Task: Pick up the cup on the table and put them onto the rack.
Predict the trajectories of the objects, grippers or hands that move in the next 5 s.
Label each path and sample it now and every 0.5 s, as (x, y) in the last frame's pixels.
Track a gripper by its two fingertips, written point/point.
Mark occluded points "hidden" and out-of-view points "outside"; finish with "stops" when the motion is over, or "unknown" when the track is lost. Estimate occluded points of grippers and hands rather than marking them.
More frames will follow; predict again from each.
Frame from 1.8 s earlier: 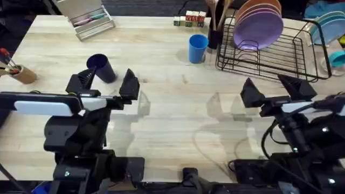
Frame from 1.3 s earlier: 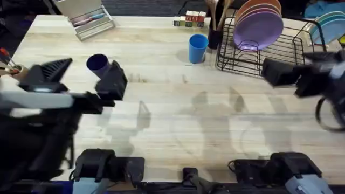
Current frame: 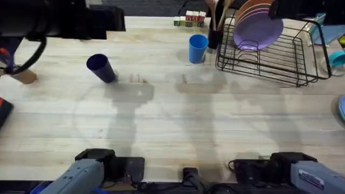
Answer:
dark purple cup: (101, 68) (101, 68) (101, 68) (101, 68) (101, 68) (104, 68) (146, 51) (188, 33) (224, 22) (231, 37) (232, 45)
robot's left gripper: (74, 20)/(114, 22) (95, 48)/(126, 49) (102, 60)/(130, 60) (101, 61)/(128, 63) (106, 66)/(128, 67) (115, 65)/(115, 65) (134, 48)/(134, 48) (196, 19)/(196, 19) (237, 14)/(237, 14) (241, 33)/(241, 33) (240, 44)/(240, 44)
robot's right gripper: (272, 8)/(306, 7) (259, 3)/(290, 2) outside outside outside outside outside (275, 7)/(311, 5) (286, 7)/(326, 4) stops

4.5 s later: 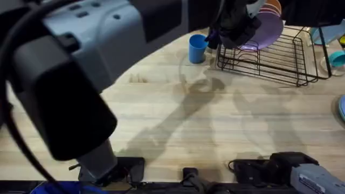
dark purple cup: (231, 37) (232, 45) (232, 49) (232, 49) (233, 50) stops
robot's left gripper: (241, 33)/(241, 33) (240, 44)/(240, 44) (240, 48)/(240, 48) (242, 46)/(242, 46) (239, 50)/(239, 50) (238, 50)/(240, 51) (236, 49)/(241, 53) (238, 43)/(244, 48) (236, 42)/(243, 48) (229, 20)/(240, 28) (187, 0)/(200, 7)
robot's right gripper: (286, 9)/(326, 6) (286, 9)/(325, 7) (286, 11)/(325, 8) (282, 12)/(320, 10) stops

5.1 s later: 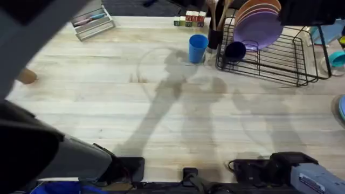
blue cup: (198, 48) (198, 48) (198, 48) (198, 48) (198, 48) (197, 48) (206, 48) (235, 39) (250, 36) (250, 43) (244, 43)
robot's left gripper: outside/(190, 2) outside outside outside outside outside outside stops
robot's right gripper: (282, 11)/(320, 10) (229, 20)/(258, 17) (192, 33)/(217, 27) (181, 37)/(204, 29) (178, 47)/(199, 38) (179, 50)/(195, 43) (192, 49)/(192, 49) (224, 11)/(224, 11) (248, 25)/(248, 25) (237, 36)/(237, 36) (230, 37)/(230, 37)

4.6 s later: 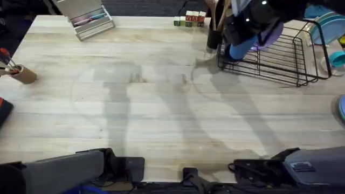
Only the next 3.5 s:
blue cup: (244, 43) (244, 43) (241, 43) (239, 45) (237, 47) stops
robot's right gripper: (232, 37)/(232, 36) (232, 36)/(233, 36) (232, 33)/(232, 33) (229, 38)/(229, 38) (227, 41)/(233, 39) (218, 47)/(232, 40) (229, 43)/(262, 27) (273, 20)/(323, 11)

